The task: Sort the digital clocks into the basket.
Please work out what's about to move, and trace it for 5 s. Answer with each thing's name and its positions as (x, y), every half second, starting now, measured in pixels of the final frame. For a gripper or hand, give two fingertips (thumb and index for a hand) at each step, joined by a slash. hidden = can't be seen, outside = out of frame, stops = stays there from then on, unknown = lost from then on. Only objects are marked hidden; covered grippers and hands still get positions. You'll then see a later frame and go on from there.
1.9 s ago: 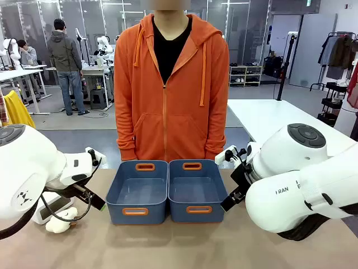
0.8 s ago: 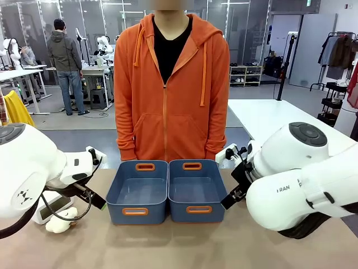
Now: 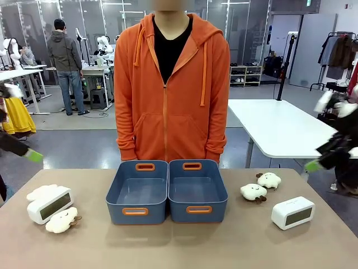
white cloud plush toy: (43, 193) (43, 193) (43, 193) (43, 193) (55, 190) (74, 184) (122, 183) (187, 184) (196, 190) stops
hand on the left: outside outside (134, 171)/(129, 178) (84, 170)/(75, 174) (73, 172)/(61, 176) (87, 176)/(75, 182) (131, 180)/(119, 187) (194, 183)/(182, 193) (205, 177)/(194, 184) (181, 158)/(174, 166) (173, 157)/(168, 164)
hand on the right: outside outside outside outside outside outside outside (224, 167)/(228, 173) (218, 163)/(221, 169) (215, 161)/(219, 166) (217, 159)/(221, 164)
robot's left gripper: (38, 160)/(24, 151) outside outside stops
robot's right gripper: (318, 152)/(309, 167) (348, 152)/(346, 165) (347, 152)/(344, 165) (348, 153)/(345, 165) (348, 153)/(345, 166) (348, 153)/(345, 166) (348, 153)/(345, 166) (348, 153)/(345, 166) (345, 155)/(352, 175) (310, 175)/(336, 197) (295, 187)/(317, 207)

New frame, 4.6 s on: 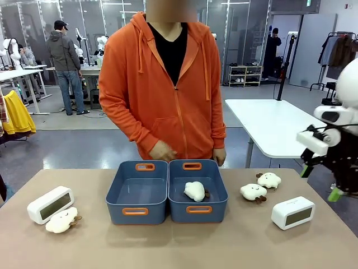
white digital clock: (293, 213) (293, 213) (293, 213) (293, 213) (293, 213) (299, 209) (305, 183) (321, 167) (344, 160) (334, 151) (274, 140)
white cloud plush toy: (254, 193) (254, 193) (254, 193) (254, 193) (253, 193) (244, 179) (218, 171) (201, 176) (192, 187) (187, 194) (187, 194)
hand on the left: (176, 154)/(169, 163) (172, 157)/(167, 165) (169, 161)/(165, 167) (168, 160)/(165, 166) (162, 159)/(159, 165) (153, 162)/(150, 168) (150, 164)/(146, 170) (147, 166)/(143, 172) (144, 169)/(140, 174) (142, 170)/(138, 176) outside
hand on the right: (215, 160)/(218, 166) (218, 158)/(221, 163) (221, 156)/(224, 160) (230, 168)/(234, 174) (239, 182)/(244, 193) (235, 173)/(243, 183) (212, 162)/(217, 171) (205, 154)/(207, 162) (212, 146)/(211, 153) (216, 144)/(215, 151) (218, 152)/(218, 158)
robot's right gripper: (305, 178)/(329, 200) (293, 190)/(314, 210) (286, 196)/(303, 215) (283, 203)/(300, 221) (284, 213)/(296, 226) (288, 211)/(300, 224) (302, 175)/(313, 189) (294, 162)/(302, 175) (349, 156)/(355, 170) (344, 154)/(350, 168) (288, 138)/(293, 153)

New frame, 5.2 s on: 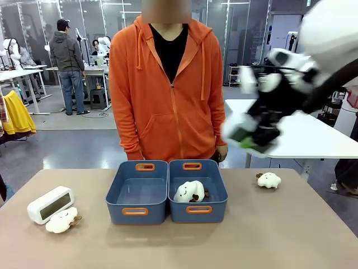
white digital clock: (250, 135) (206, 151) (161, 167) (136, 179) (140, 186) (144, 194) stops
white cloud plush toy: (63, 220) (63, 220) (63, 220) (63, 220) (63, 220) (63, 220) (63, 220) (63, 220) (63, 220) (74, 211) (96, 180)
hand on the left: outside outside outside outside outside (128, 161)/(123, 166) (103, 161)/(101, 165) (77, 173)/(76, 182) (77, 196)/(64, 209) (91, 209)/(72, 220) (104, 185)/(91, 192)
hand on the right: (218, 155)/(220, 161) (223, 161)/(225, 167) (227, 166)/(231, 172) (230, 169)/(234, 175) outside outside outside outside outside outside (203, 166)/(207, 172)
robot's right gripper: (239, 133)/(241, 148) (165, 151)/(162, 167) (134, 162)/(130, 178) (134, 177)/(130, 190) (141, 182)/(137, 197) (141, 178)/(136, 196) (141, 179)/(136, 198) (141, 179)/(136, 198) (159, 164)/(154, 180) (224, 158)/(221, 169) (304, 171)/(299, 179)

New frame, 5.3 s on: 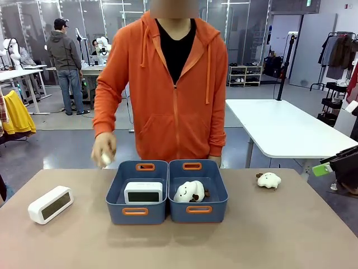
white digital clock: (51, 205) (51, 205) (51, 205) (51, 205) (51, 205) (51, 205) (51, 205) (51, 205) (50, 206) (32, 185) (31, 169)
white cloud plush toy: (105, 156) (192, 157) (205, 180) (208, 177) stops
white cloud plush toy: (269, 180) (269, 180) (269, 180) (269, 180) (269, 180) (269, 180) (269, 180) (269, 180) (267, 181) (256, 166) (234, 168)
hand on the left: (114, 155)/(103, 167) (205, 159)/(194, 166) (209, 176)/(207, 184) (187, 143)/(183, 149) (128, 170)/(123, 176) outside (154, 167)/(151, 173) (159, 165)/(155, 171) (160, 165)/(156, 171) (159, 166)/(155, 172) (157, 167)/(153, 173)
hand on the right: (210, 166)/(214, 172) (219, 165)/(223, 170) (228, 165)/(232, 169) (223, 164)/(227, 168) (216, 163)/(220, 168) (218, 163)/(222, 168) (239, 159)/(245, 162) (253, 170)/(267, 175) (256, 178)/(266, 189) (247, 165)/(256, 175) (224, 165)/(231, 175)
robot's left gripper: outside outside outside (2, 165)/outside (24, 193)/(7, 179) (37, 202)/(17, 191) (47, 211)/(27, 201) (54, 217)/(35, 208) (52, 213)/(40, 208) (37, 197)/(27, 191) (34, 183)/(32, 177)

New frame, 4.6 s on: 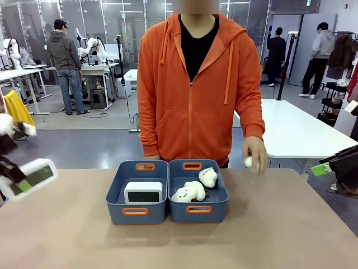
white digital clock: (28, 179) (32, 166) (36, 153) (2, 124) (72, 156) (123, 185) (123, 189) (124, 193) stops
white cloud plush toy: (253, 162) (229, 170) (205, 178) (196, 182) stops
hand on the left: (158, 166)/(154, 173) (156, 167)/(153, 173) (155, 167)/(151, 174) outside outside outside outside (161, 164)/(157, 170) (152, 166)/(148, 173) (141, 169)/(137, 175) (136, 170)/(132, 177)
hand on the right: (245, 161)/(254, 171) (219, 166)/(226, 176) (192, 170)/(197, 181) (218, 156)/(228, 161) (217, 153)/(219, 157) (219, 163)/(222, 168) (223, 166)/(226, 172) (227, 170)/(231, 176) (221, 171)/(225, 177) (213, 171)/(216, 177) outside
robot's left gripper: (27, 190)/(18, 184) (47, 187)/(46, 180) (63, 178)/(61, 171) (2, 138)/(1, 135) (68, 166)/(62, 160) (122, 193)/(111, 186) (132, 186)/(120, 179) (135, 178)/(116, 169) (135, 179)/(115, 170) (135, 179)/(115, 171) (99, 161)/(87, 148)

